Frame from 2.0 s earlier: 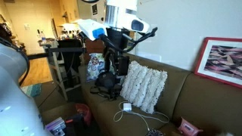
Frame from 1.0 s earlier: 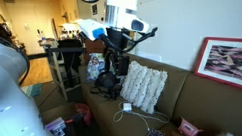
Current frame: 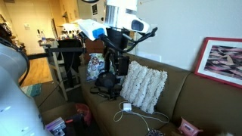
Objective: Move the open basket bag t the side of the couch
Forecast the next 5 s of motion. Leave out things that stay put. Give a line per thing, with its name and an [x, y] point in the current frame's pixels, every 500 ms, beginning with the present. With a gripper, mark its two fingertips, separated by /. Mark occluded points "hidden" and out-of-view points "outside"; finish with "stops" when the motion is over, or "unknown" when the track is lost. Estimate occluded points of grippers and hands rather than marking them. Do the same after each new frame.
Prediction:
gripper: [118, 82]/[108, 70] [118, 82]/[108, 70] [118, 82]/[108, 70] [118, 82]/[108, 70] [118, 82]/[108, 70] [131, 76]/[119, 66] [154, 67]/[142, 60] [174, 81]/[161, 73] [187, 131]/[173, 114] outside/[173, 133] outside/[184, 119]

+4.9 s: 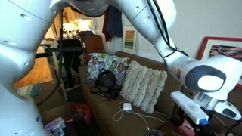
gripper: outside/[180, 128] [207, 117]/[191, 104] [216, 127]/[199, 113] outside outside outside outside outside outside outside outside

